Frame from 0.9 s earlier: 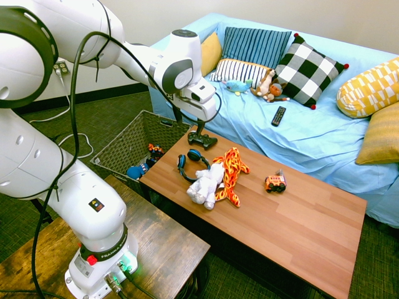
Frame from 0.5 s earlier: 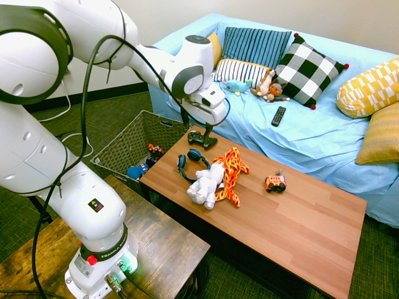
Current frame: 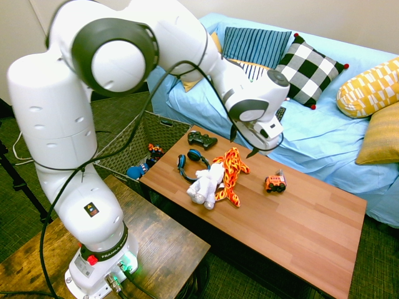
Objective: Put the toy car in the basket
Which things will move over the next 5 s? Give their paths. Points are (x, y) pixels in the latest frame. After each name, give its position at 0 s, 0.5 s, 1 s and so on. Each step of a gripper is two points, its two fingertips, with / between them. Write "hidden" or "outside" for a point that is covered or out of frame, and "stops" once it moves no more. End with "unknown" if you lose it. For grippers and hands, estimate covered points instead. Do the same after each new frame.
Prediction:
orange toy car: (276, 183) (276, 183) (275, 182) (275, 182) (276, 179) (282, 163) (261, 127) (179, 113) (118, 122) (124, 121) hidden
gripper: (245, 155)/(230, 141) (266, 177)/(257, 161) (275, 188)/(268, 173) (279, 188)/(271, 174) (280, 185)/(274, 176) (291, 166)/(283, 157) (264, 125)/(254, 119) (176, 109)/(168, 110) (129, 117)/(122, 117) (130, 113)/(122, 113) (143, 104)/(132, 102)

